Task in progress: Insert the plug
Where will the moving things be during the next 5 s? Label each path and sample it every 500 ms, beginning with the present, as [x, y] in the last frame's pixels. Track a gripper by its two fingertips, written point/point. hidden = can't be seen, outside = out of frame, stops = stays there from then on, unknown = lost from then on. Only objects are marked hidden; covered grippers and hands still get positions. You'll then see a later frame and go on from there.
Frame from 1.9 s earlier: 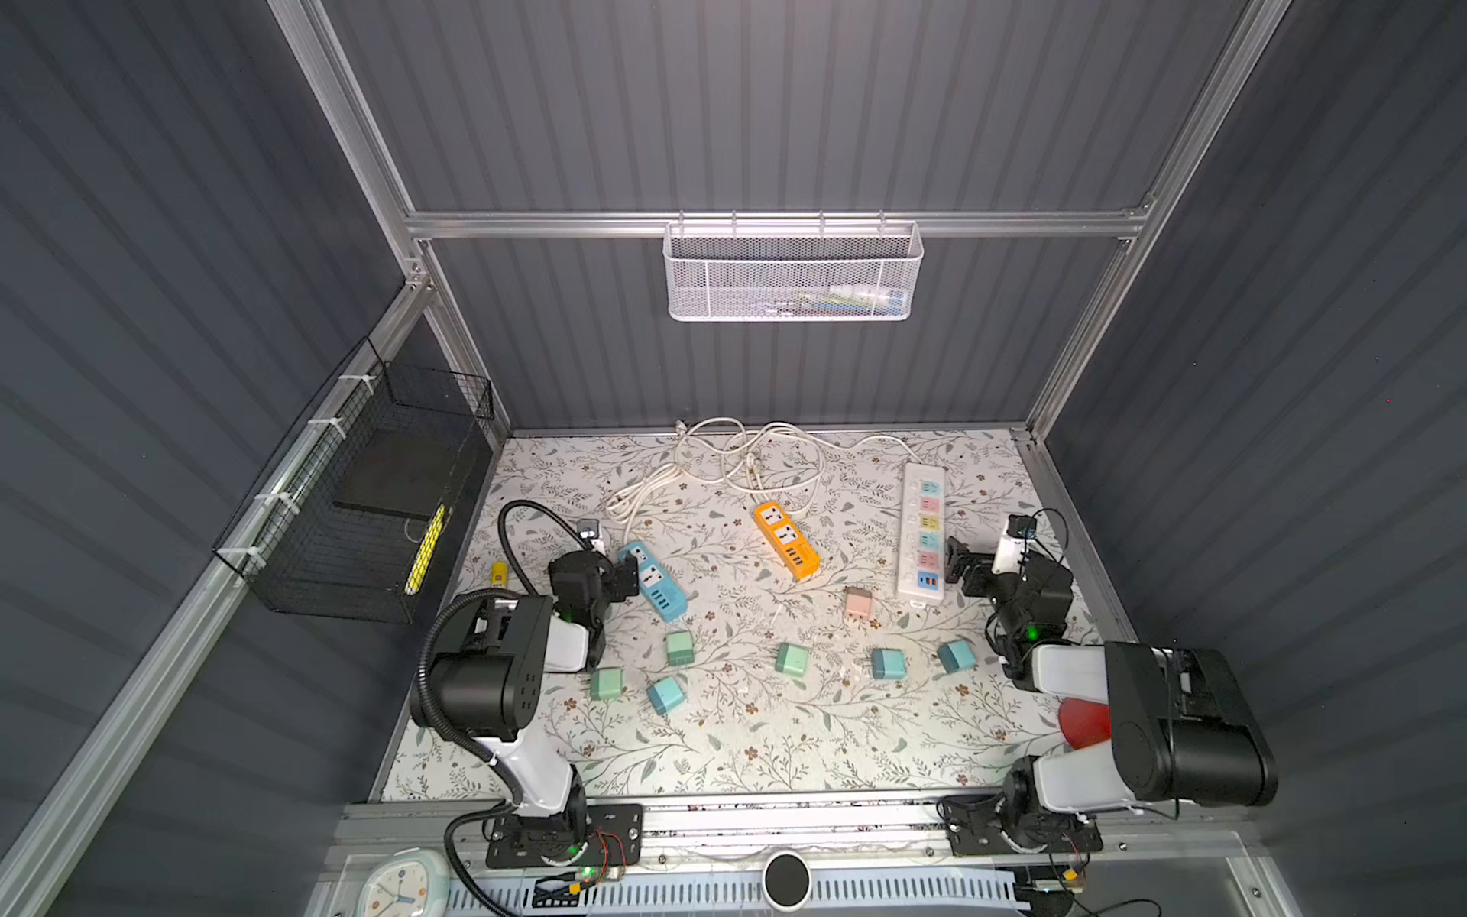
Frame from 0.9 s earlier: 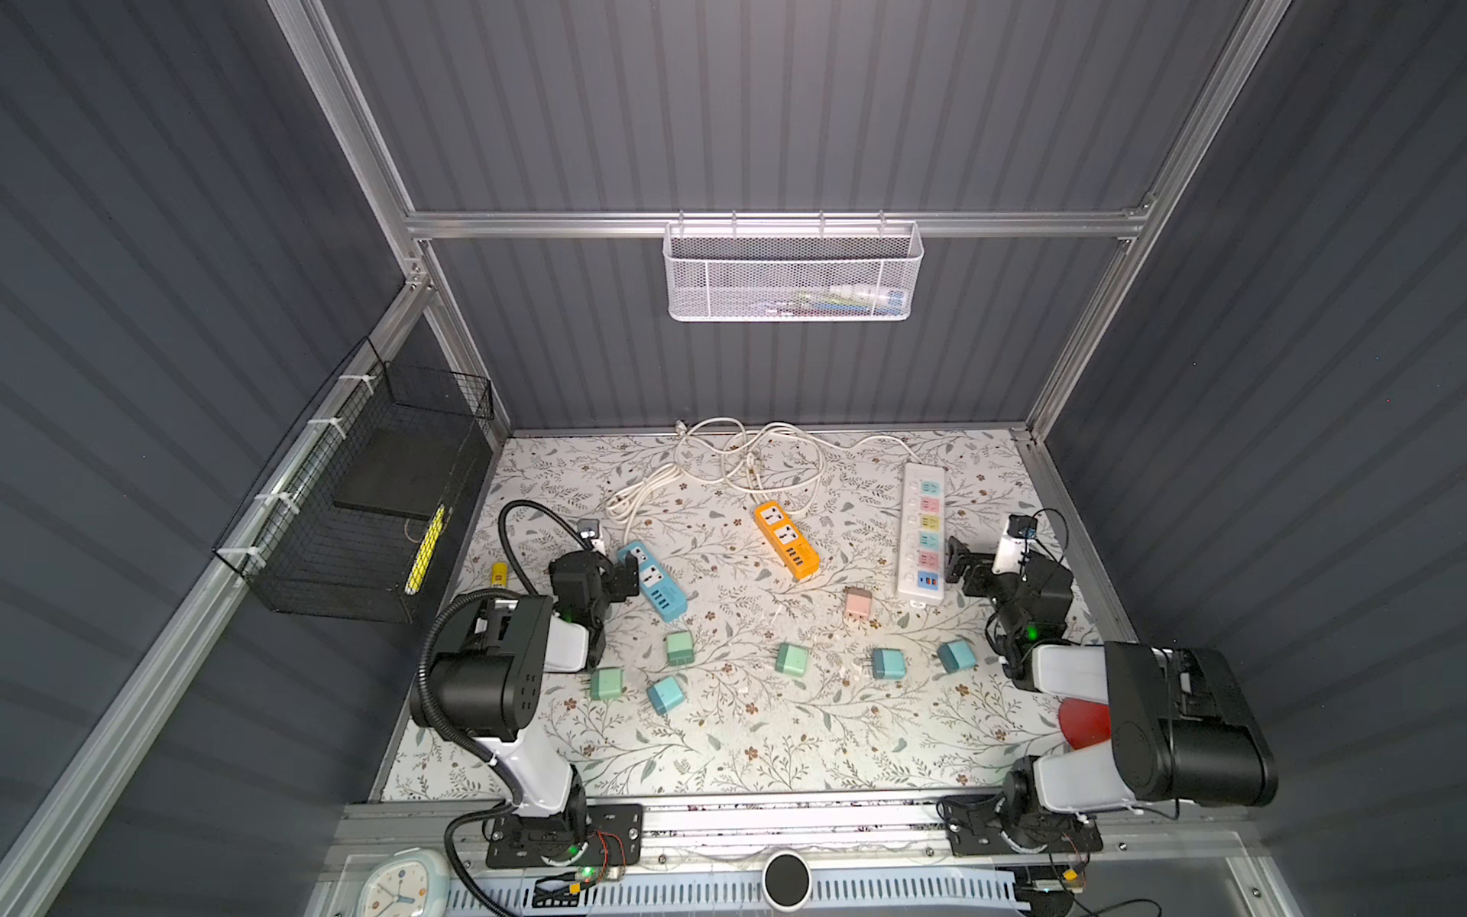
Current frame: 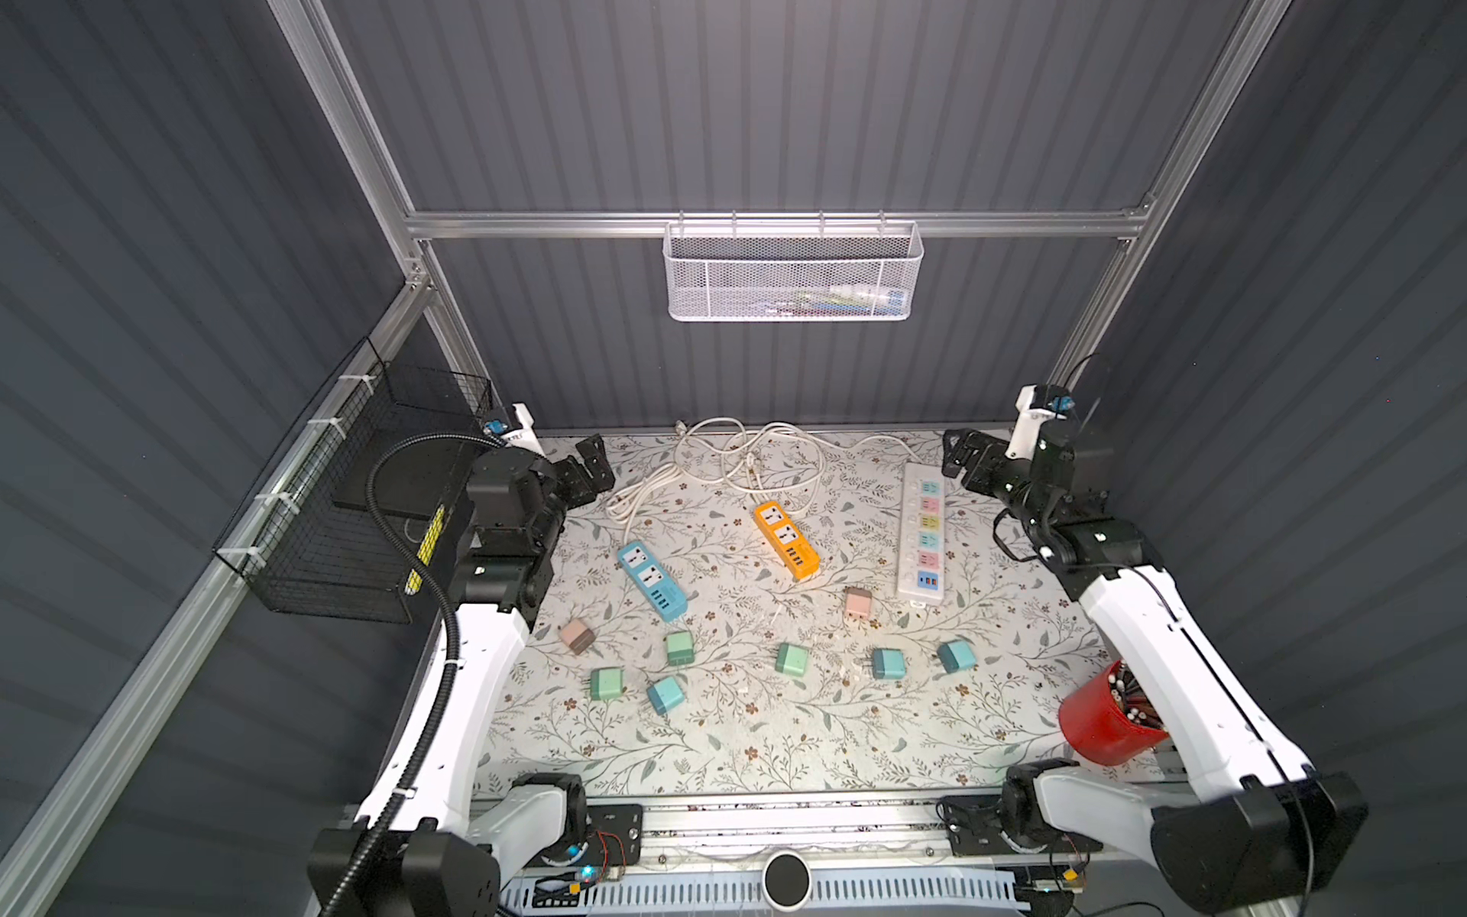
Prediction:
blue power strip: [653, 580] [653, 580] [653, 580] [652, 579] [671, 577] [703, 573] stops
robot's left gripper: [538, 459]/[598, 438] [598, 552]/[640, 529] [625, 615]/[670, 588] [636, 604]/[677, 582] [664, 589]/[688, 577] [691, 583]/[732, 565] [673, 570]/[711, 559] [665, 636]/[705, 630] [667, 661]/[699, 657] [661, 660]/[695, 656] [662, 651]/[688, 648]
robot's right gripper: [947, 434]/[1000, 447] [850, 513]/[896, 510] [821, 542]/[869, 530] [816, 543]/[864, 529] [817, 541]/[860, 528] [823, 542]/[870, 528] [840, 549]/[887, 539] [829, 550]/[874, 543] stops

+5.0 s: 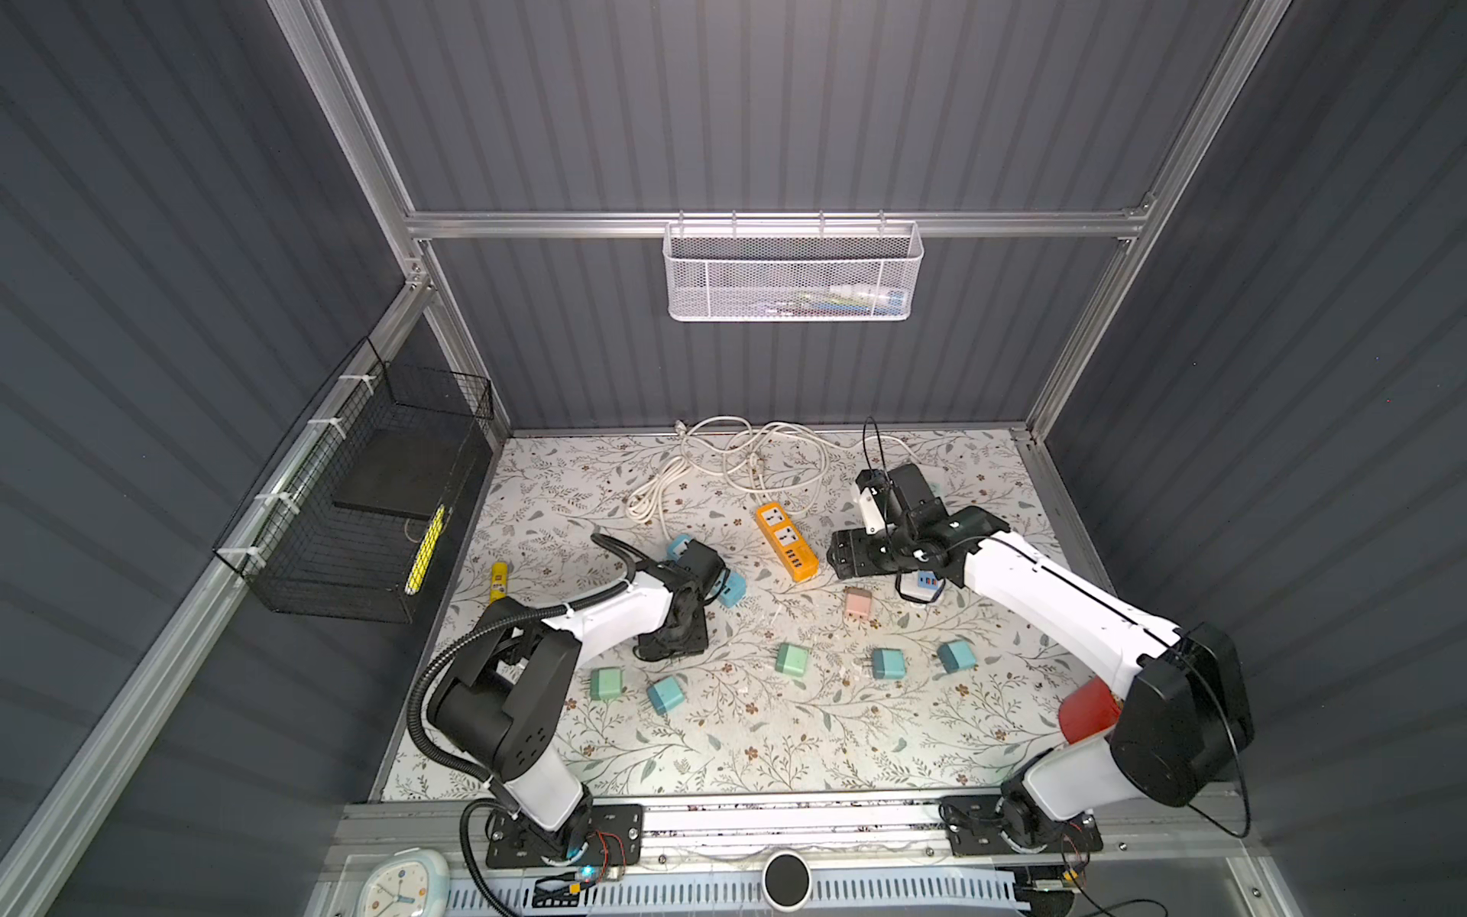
blue power strip: [708, 571] [708, 571] [708, 571] [708, 571] [708, 571] [708, 571] [708, 571] [708, 571] [708, 571] [706, 573] [726, 603]
green plug cube: hidden hidden hidden [771, 554] [782, 556] [784, 557] [784, 559] [822, 545] [847, 530] [850, 531] [844, 545]
robot's left gripper: [662, 651]/[689, 647] [665, 647]/[689, 645] [696, 565]/[720, 569] [760, 549]/[781, 562] [776, 547]/[796, 562] [780, 552]/[800, 568] [777, 550]/[803, 572] [729, 536]/[777, 555] [694, 565]/[741, 549] [693, 594]/[733, 578] [717, 630]/[744, 621]
robot's right gripper: [829, 555]/[870, 550] [828, 556]/[870, 551] [822, 546]/[861, 541] [803, 540]/[822, 535] [787, 551]/[805, 548] [781, 554]/[795, 553] [782, 558]/[791, 557] [810, 544]/[822, 542] [845, 528]/[858, 526] stops

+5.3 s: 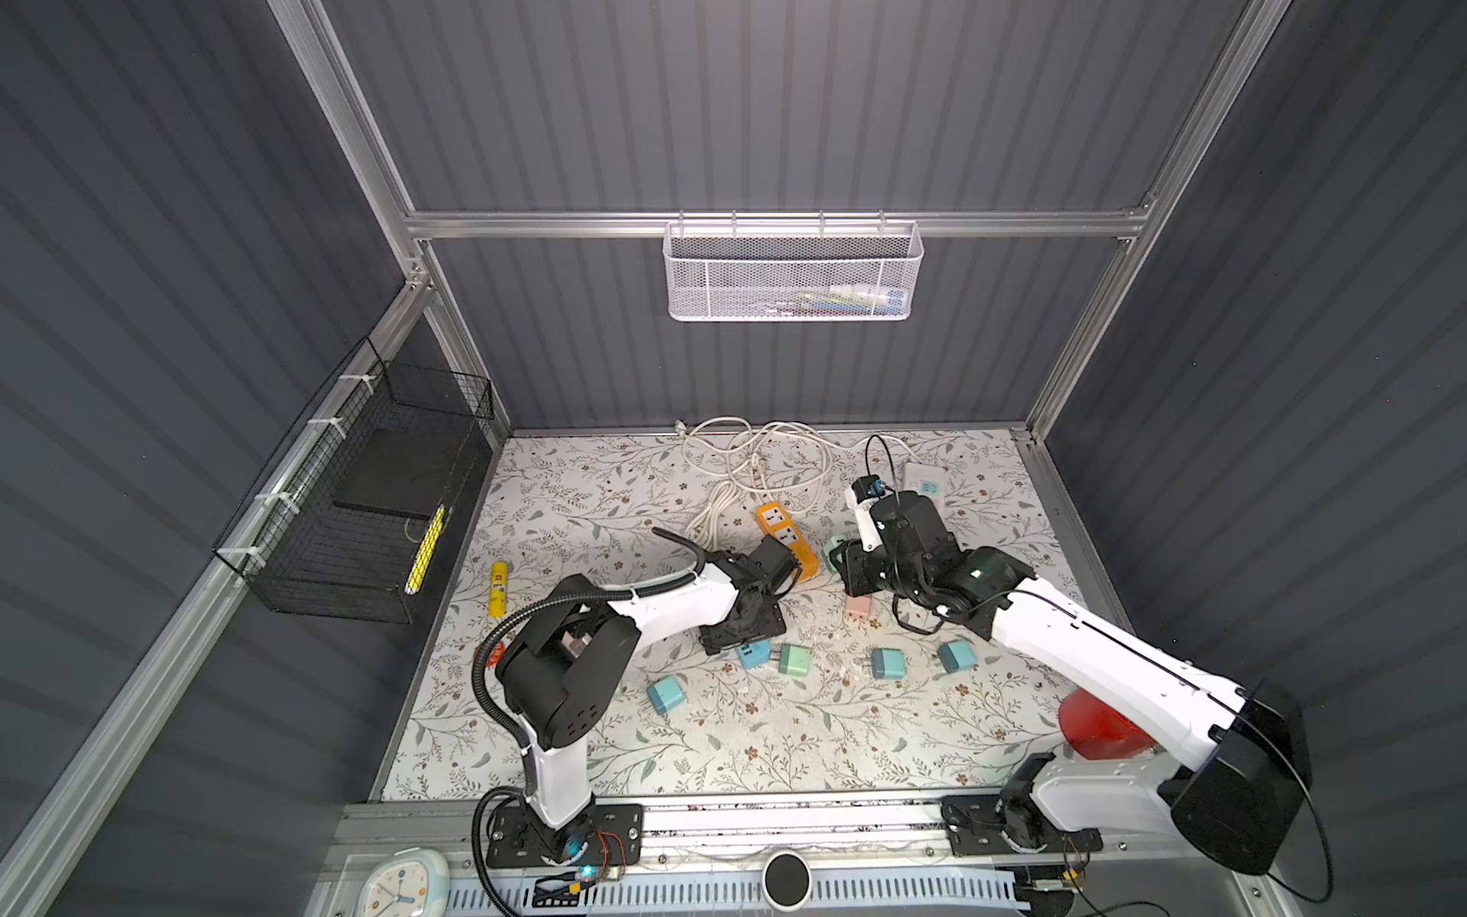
green plug cube: [839, 555] hidden hidden hidden hidden hidden hidden [731, 582] stops
robot's left gripper: [721, 641]/[768, 627] [623, 552]/[677, 527] [614, 564]/[673, 551] [612, 564]/[671, 551] [617, 565]/[675, 552] [614, 563]/[672, 550] [601, 556]/[662, 541] [603, 555]/[663, 539] [623, 560]/[673, 546] [669, 611]/[722, 615] [640, 669]/[697, 668]
robot's right gripper: [833, 554]/[846, 551] [766, 569]/[779, 564] [729, 573]/[742, 568] [727, 574]/[740, 569] [729, 583]/[742, 578] [724, 586]/[737, 580] [708, 588]/[738, 572] [733, 569]/[762, 555] [748, 579]/[780, 565] [807, 572]/[846, 564] [854, 610]/[900, 610]

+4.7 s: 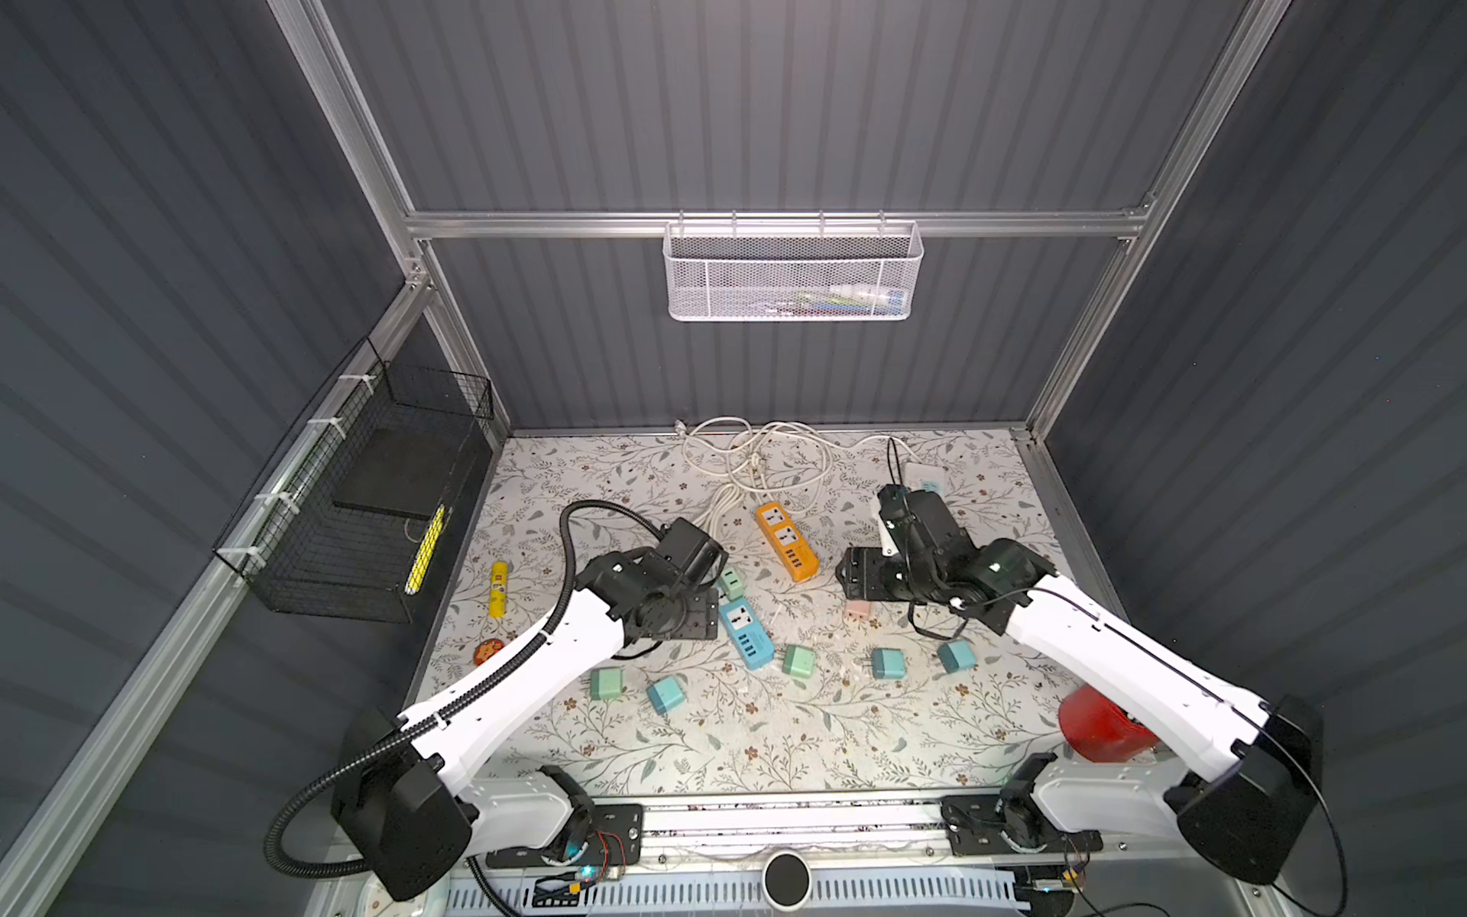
robot's left gripper: [654, 617]/[707, 618] [639, 691]/[696, 690] [654, 680]/[711, 679] [652, 691]/[705, 683] [647, 691]/[705, 687] [662, 700]/[715, 693] [678, 707]/[729, 700] [666, 669]/[723, 675] [664, 704]/[718, 713] [686, 709]/[739, 718] [688, 692]/[731, 706]
robot's right gripper: [835, 571]/[875, 571] [854, 609]/[901, 609] [849, 613]/[898, 611] [854, 616]/[903, 615] [860, 625]/[911, 626] stops

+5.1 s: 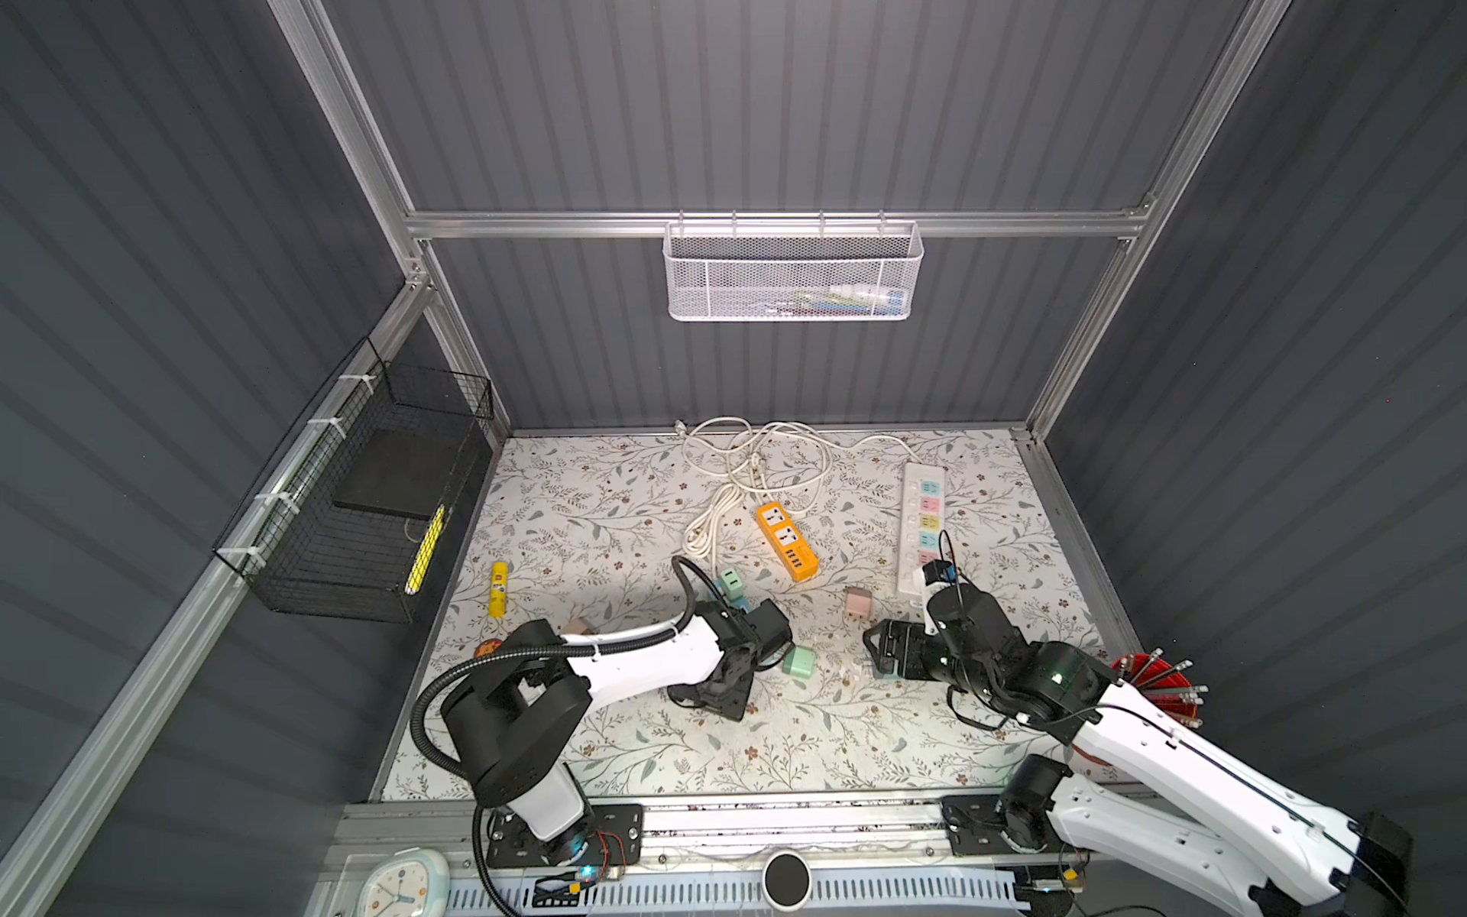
robot's left gripper: [690, 693]/[728, 707] [696, 692]/[721, 702] [718, 665]/[742, 676] [798, 603]/[819, 621] [809, 602]/[827, 623] [811, 605]/[829, 626] [806, 603]/[829, 629] [734, 584]/[782, 613] [616, 633]/[679, 613] [599, 633]/[661, 607] [598, 633]/[660, 608]
robot's right gripper: [864, 635]/[909, 638] [863, 638]/[905, 641] [857, 635]/[899, 635] [834, 610]/[864, 604] [824, 616]/[845, 611] [811, 610]/[827, 608] [811, 610]/[820, 608] [797, 595]/[808, 591] [760, 600]/[772, 595] [746, 595]/[758, 589] [740, 602]/[753, 596]

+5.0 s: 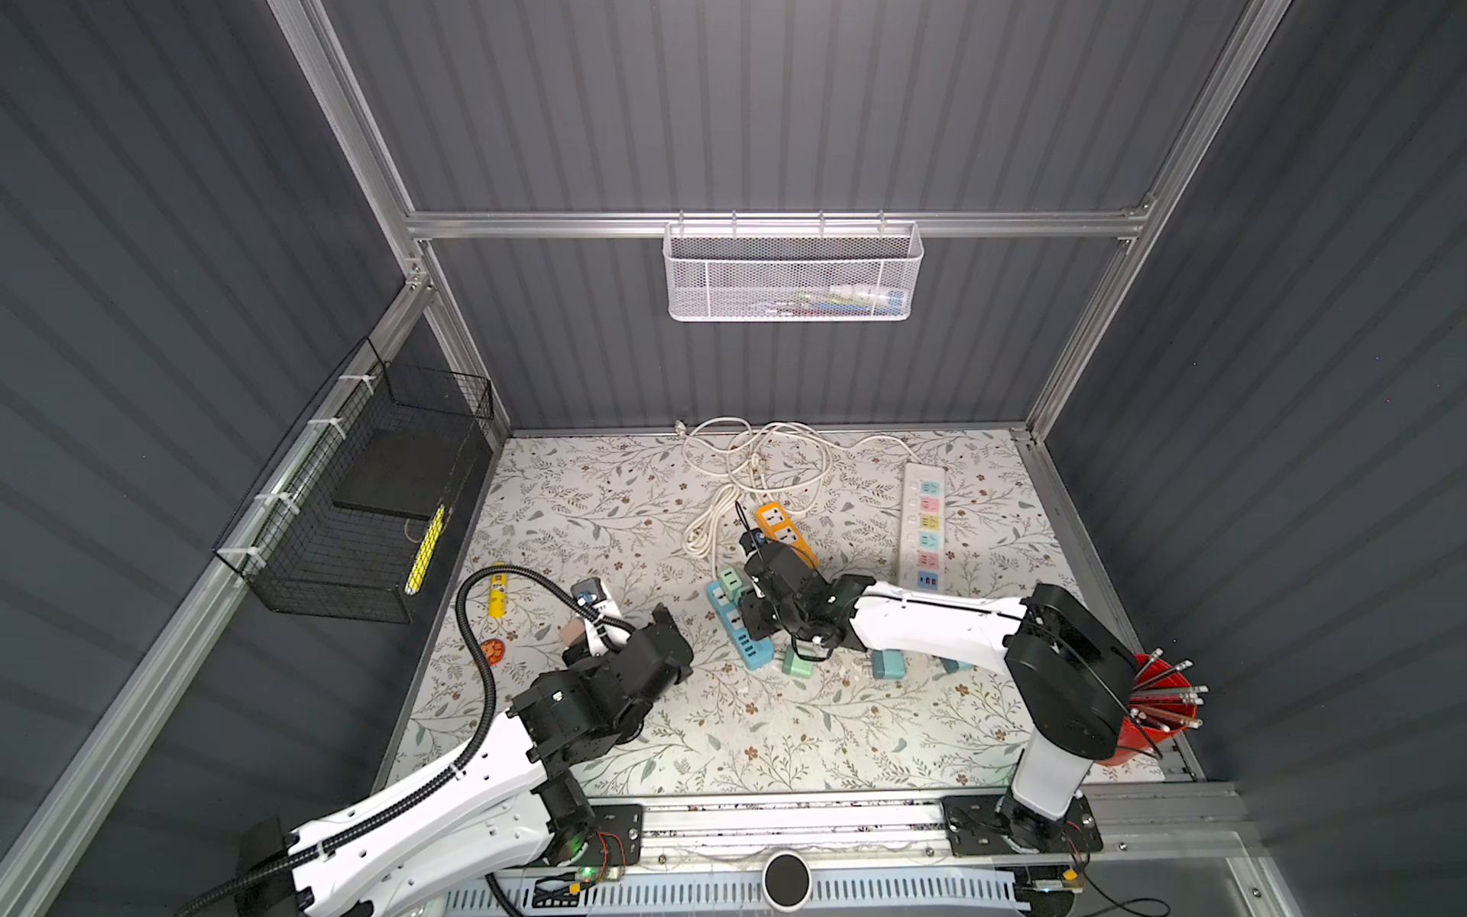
blue power strip: [740, 626] [736, 624] [729, 624] [728, 623] [727, 622] [712, 602] [671, 574] [659, 567] stops
green plug cube: [731, 582] [727, 582] [720, 582] [719, 582] [718, 580] [700, 563] [659, 535] [649, 528] stops
teal plug cube: hidden hidden hidden [731, 602] [729, 601] [714, 581] [673, 552] [661, 544] hidden hidden hidden
orange power strip: [786, 541] [786, 541] [786, 541] hidden [786, 541] [786, 541] [786, 541] [786, 541] [786, 541] [784, 541] [767, 576]
robot's left gripper: [598, 633]/[660, 607] [596, 632]/[658, 607] [592, 631]/[654, 604] [593, 622]/[654, 594] [602, 620]/[665, 594] [601, 616]/[663, 590] [596, 608]/[659, 582] [601, 582]/[665, 557] [649, 575]/[711, 557] [680, 540]/[741, 530] [668, 538]/[729, 530]
robot's right gripper: [740, 602]/[753, 596] [734, 607]/[746, 601] [722, 625]/[752, 608] [755, 592]/[778, 584] [740, 659]/[765, 654] [733, 624]/[754, 619] [675, 580]/[697, 574] [763, 540]/[808, 528] [784, 558]/[828, 543] [786, 558]/[811, 550] [767, 589]/[791, 584]

